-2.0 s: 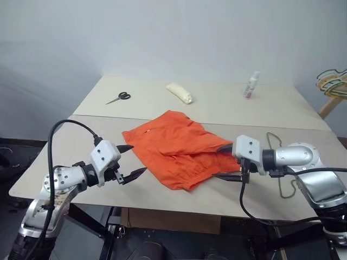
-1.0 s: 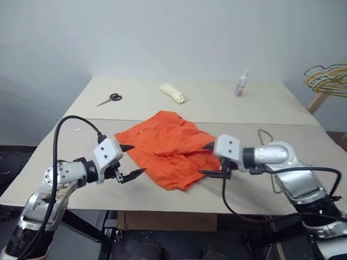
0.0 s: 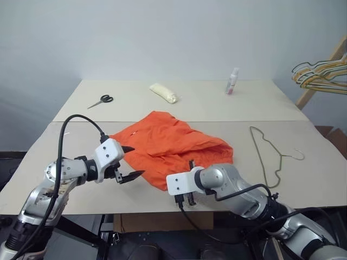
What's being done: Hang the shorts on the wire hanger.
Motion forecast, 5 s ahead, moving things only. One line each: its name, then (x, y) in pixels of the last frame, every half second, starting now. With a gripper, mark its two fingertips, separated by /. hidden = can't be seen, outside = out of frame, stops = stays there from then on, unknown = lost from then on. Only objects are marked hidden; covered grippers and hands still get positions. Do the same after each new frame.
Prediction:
orange shorts: (170, 150) (178, 155) (182, 160) (184, 159) (176, 121) (167, 82) (162, 93) (165, 159) (166, 162) stops
green wire hanger: (271, 157) (271, 157) (263, 153) (261, 153) (259, 151) (256, 149) (252, 147) (258, 151) stops
left gripper: (135, 149)/(145, 171) (121, 157)/(126, 179) (130, 154)/(127, 174) (130, 165)/(129, 171) (115, 111)/(116, 116) (99, 56)/(102, 61) (97, 87)/(99, 90) (101, 192)/(101, 196) (98, 194)/(96, 210) (123, 153)/(126, 177) (149, 136)/(155, 162)
right gripper: (176, 179)/(172, 192) (204, 184)/(204, 187) (217, 186)/(217, 190) (216, 183)/(216, 186) (220, 131)/(219, 135) (225, 80)/(223, 83) (215, 100)/(214, 104) (202, 177)/(202, 180) (208, 177)/(215, 198) (238, 141)/(228, 154) (249, 145)/(233, 154)

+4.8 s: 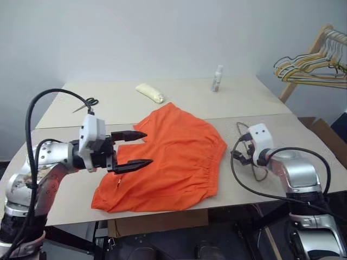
green wire hanger: (258, 151) (258, 151) (256, 151) (252, 138) (207, 90) (188, 84) (182, 85) (171, 82) (170, 84) (174, 87) (188, 100)
left gripper: (147, 135)/(153, 160) (152, 138)/(158, 164) (155, 142)/(161, 167) (155, 138)/(163, 162) (168, 98)/(181, 103) (173, 84)/(177, 85) (171, 82)/(173, 83) (155, 81)/(157, 82) (149, 84)/(151, 86) (152, 86)/(154, 88) (154, 97)/(156, 102)
right gripper: (248, 141)/(231, 152) (250, 152)/(237, 158) (252, 160)/(244, 162) (250, 154)/(248, 155) (214, 123)/(212, 125) (200, 120)/(198, 122) (201, 118)/(190, 128) (210, 129)/(201, 143) (202, 140)/(200, 152) (191, 145)/(190, 153) (203, 160)/(201, 162)

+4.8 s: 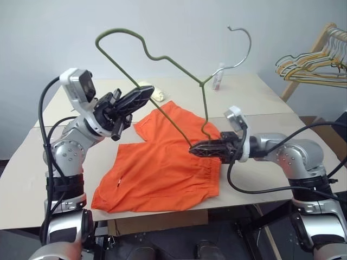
green wire hanger: (174, 87) (209, 120) (245, 153) (266, 182) (262, 186) (268, 187) (258, 184) (252, 180) (242, 173) (231, 166) (229, 151)
left gripper: (152, 86)/(155, 88) (157, 113)/(157, 124) (162, 141)/(160, 161) (166, 158)/(163, 184) (167, 159)/(165, 185) (167, 159)/(165, 185) (166, 158)/(165, 184) stops
right gripper: (190, 149)/(189, 152) (222, 175)/(221, 178) (254, 202)/(252, 205) (274, 225)/(273, 228) (271, 227)/(270, 230) (273, 226)/(272, 229) (261, 222)/(260, 225) (255, 217)/(254, 219) (248, 209)/(247, 212) (240, 200)/(239, 203) (237, 182)/(235, 184)

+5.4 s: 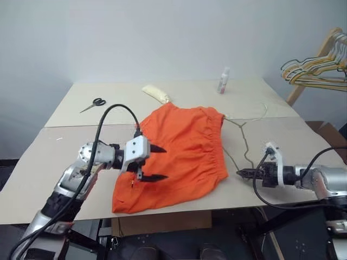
orange shorts: (172, 158) (166, 158) (161, 161) (155, 163) (150, 165) (147, 164) (145, 165) (144, 165) (158, 165) (170, 163) (182, 160)
green wire hanger: (228, 136) (216, 123) (205, 122) (193, 121) (182, 122) (167, 114) (165, 113) (162, 114) (158, 108) (165, 113) (172, 118)
left gripper: (167, 151)/(168, 177) (168, 60)/(177, 90) (166, 80)/(173, 101) (164, 101)/(169, 112) (161, 119)/(164, 122) (147, 113)/(150, 116) (146, 114)/(149, 118) (143, 115)/(145, 119) (137, 110)/(139, 113) (142, 112)/(145, 116) (149, 113)/(151, 116)
right gripper: (237, 172)/(236, 173) (239, 156)/(237, 158) (230, 153)/(229, 155) (222, 151)/(221, 153) (214, 147)/(213, 149) (245, 129)/(231, 146) (202, 154)/(191, 165) (190, 155)/(188, 157) (211, 147)/(210, 149) (217, 137)/(216, 139) (223, 125)/(222, 128)

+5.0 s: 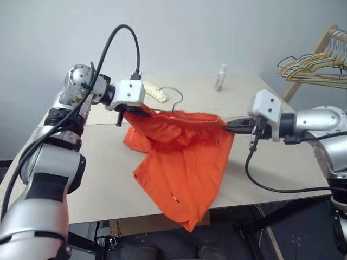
orange shorts: (182, 160) (179, 160) (178, 162) (179, 162) (185, 161) (213, 153) (251, 145) (298, 140) (312, 143) (314, 144) (315, 146)
green wire hanger: (172, 118) (173, 121) (173, 122) (177, 122) (189, 122) (235, 117) (293, 113) (344, 108) hidden hidden hidden
left gripper: (149, 113)/(151, 116) (152, 117)/(154, 120) (153, 118)/(155, 121) (158, 115)/(159, 120) (162, 108)/(162, 121) (164, 101)/(170, 121) (171, 97)/(183, 120) (180, 99)/(194, 122) (182, 104)/(196, 126) (185, 106)/(199, 129) (187, 104)/(200, 127)
right gripper: (223, 125)/(222, 128) (217, 122)/(216, 126) (209, 126)/(207, 136) (206, 127)/(202, 138) (214, 134)/(212, 137) (250, 133)/(249, 136) (292, 127)/(291, 130) (332, 114)/(330, 117) outside outside outside

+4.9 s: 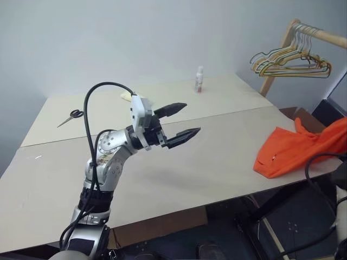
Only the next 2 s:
orange shorts: (314, 146) (316, 147) (314, 147) (320, 155) (332, 172)
left gripper: (187, 105)/(201, 128) (185, 100)/(200, 125) (182, 102)/(196, 126) (146, 123)/(161, 141) (135, 137)/(150, 155)
right gripper: outside outside outside (287, 81)/(266, 94) (227, 141)/(218, 161)

